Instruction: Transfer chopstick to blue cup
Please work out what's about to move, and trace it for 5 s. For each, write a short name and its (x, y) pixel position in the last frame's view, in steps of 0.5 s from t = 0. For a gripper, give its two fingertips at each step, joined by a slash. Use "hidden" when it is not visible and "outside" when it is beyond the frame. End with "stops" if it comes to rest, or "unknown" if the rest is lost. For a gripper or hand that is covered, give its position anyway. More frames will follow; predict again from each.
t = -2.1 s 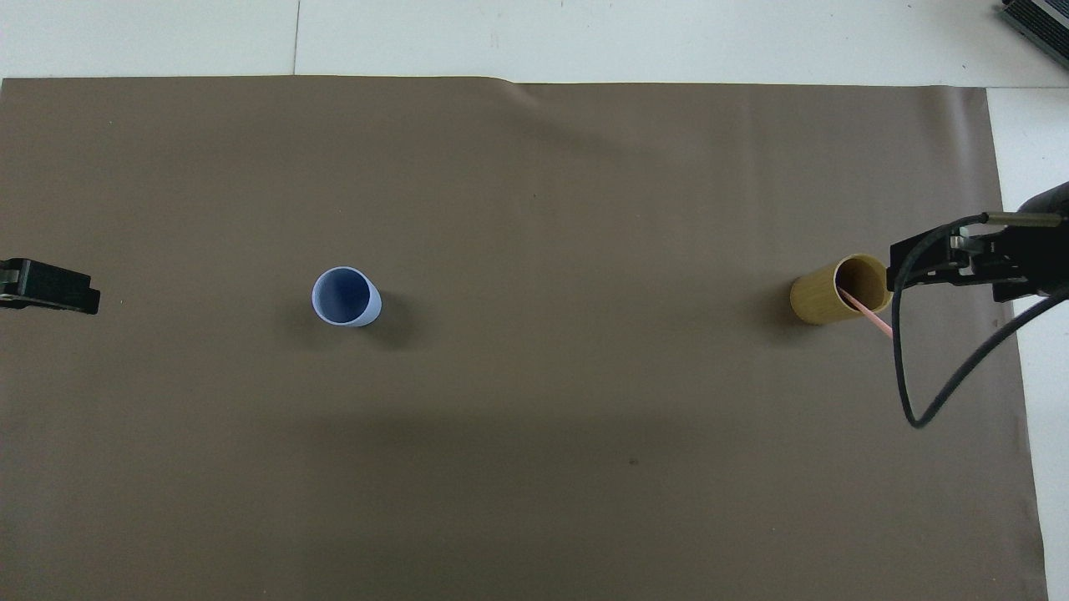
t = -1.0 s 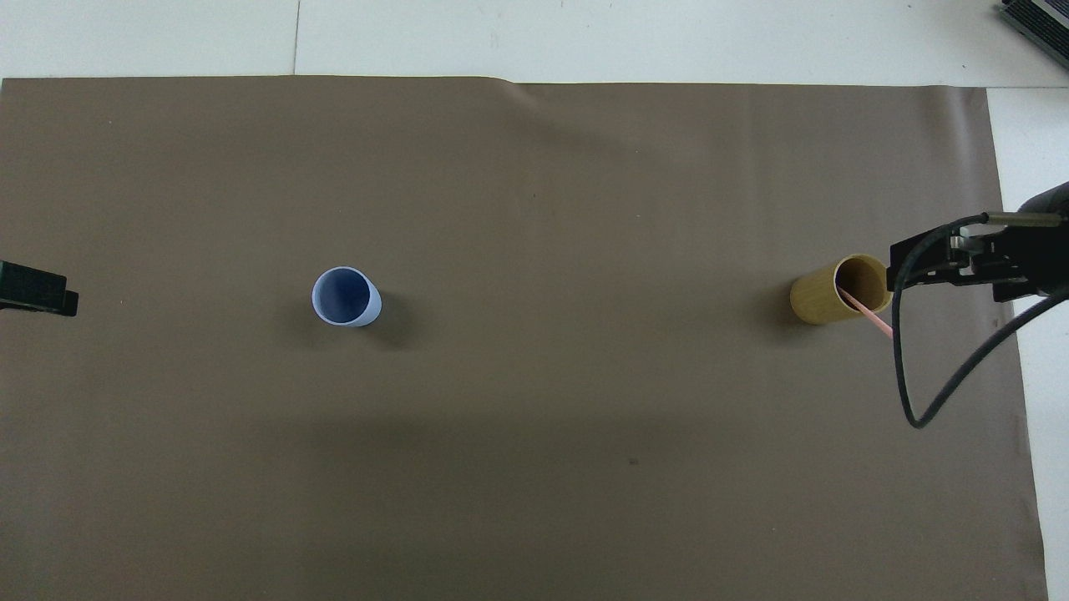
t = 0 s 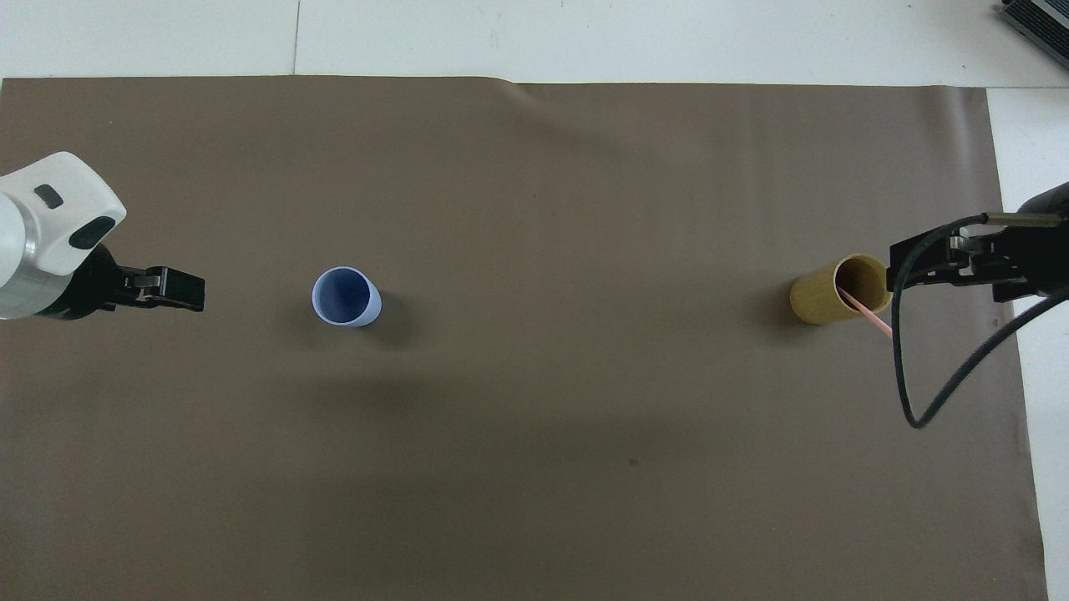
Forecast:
blue cup: (346, 297) (346, 297) (346, 297) (346, 297) (346, 297) (354, 292) (416, 276) (533, 291) (595, 306) (600, 301) (601, 299)
robot's left gripper: (192, 299)/(108, 300) (256, 294)/(181, 298) (320, 301)/(253, 310) (331, 304)/(268, 318) (334, 311)/(303, 319) (322, 304)/(318, 305) (395, 289)/(391, 291) (511, 293)/(507, 295) (572, 315)/(568, 317) (576, 310)/(570, 313) (585, 299)/(552, 314)
robot's right gripper: (995, 289)/(894, 280) (995, 289)/(894, 280) (995, 289)/(894, 280) (995, 289)/(894, 280) (1001, 289)/(901, 279) (1006, 289)/(905, 278) (1005, 270)/(905, 259) (997, 259)/(899, 248) (969, 269)/(883, 265) (938, 312)/(860, 312) (932, 323)/(859, 331)

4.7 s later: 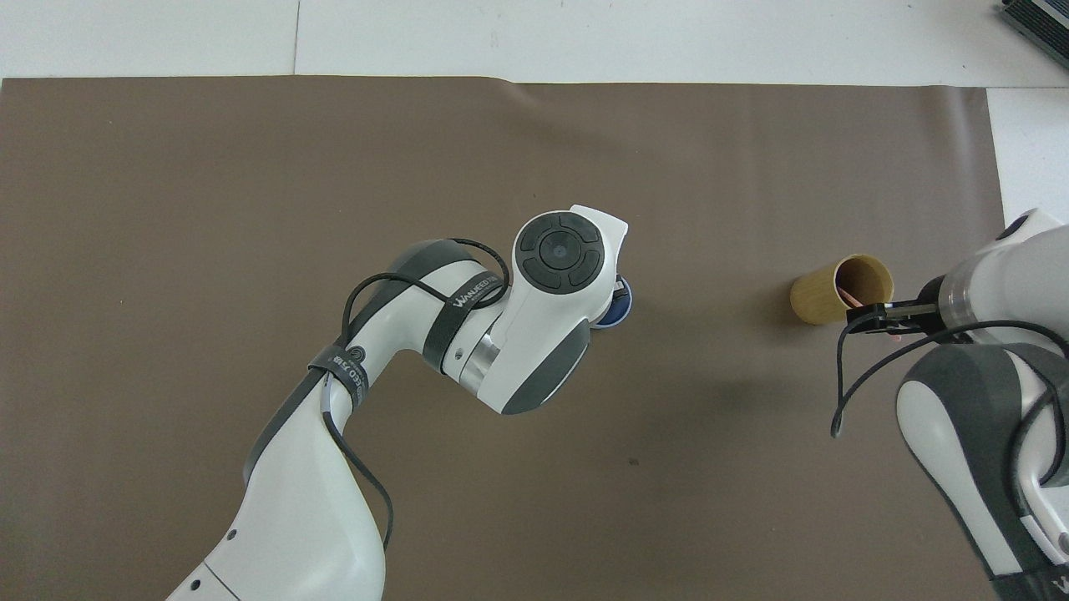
pink chopstick: (865, 312) (865, 312) (870, 303) (897, 278) (903, 264) (799, 298) (708, 321) (650, 318) (627, 306) (621, 310) (618, 323)
robot's left gripper: (580, 310)/(569, 314) (561, 267)/(505, 296) (442, 228)/(373, 260) (318, 228)/(240, 251) (216, 254)/(132, 260) (147, 268)/(61, 268) (141, 261)/(53, 260) (65, 288)/outside (74, 290)/outside stops
robot's right gripper: (937, 321)/(859, 325) (917, 329)/(870, 337) (903, 324)/(896, 325) (950, 305)/(942, 306) (962, 296)/(954, 296) (842, 325)/(835, 323) (716, 346)/(710, 341) (646, 332)/(641, 327) (631, 307)/(627, 302) (628, 309)/(618, 297) (658, 318)/(612, 267)

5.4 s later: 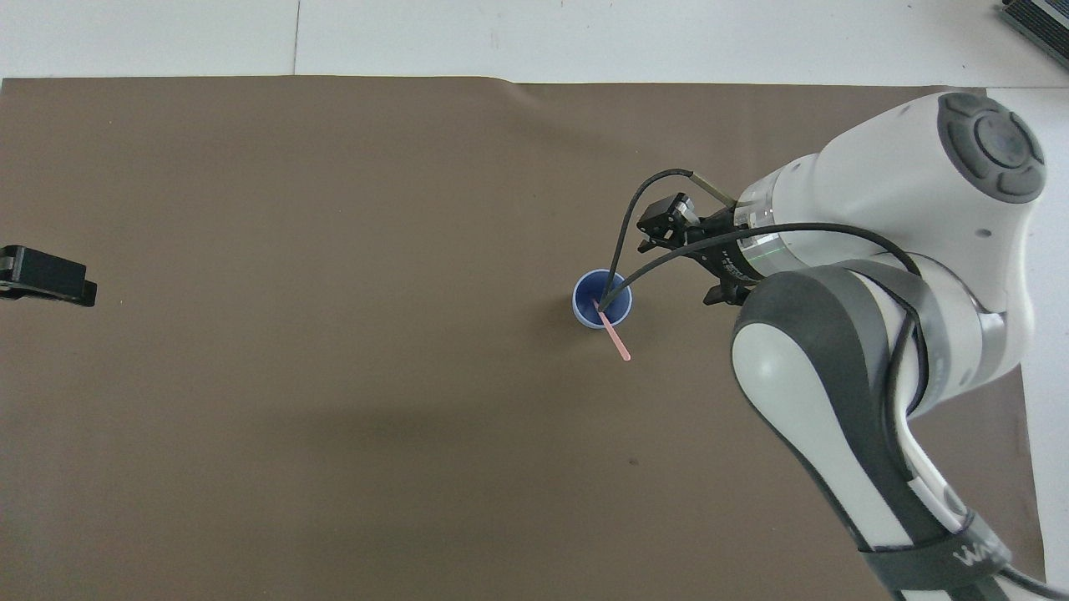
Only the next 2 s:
robot's right gripper: (709, 294)/(649, 247) (896, 285)/(814, 264) (1012, 304)/(907, 298) (1007, 292)/(904, 285) (1002, 279)/(901, 271)

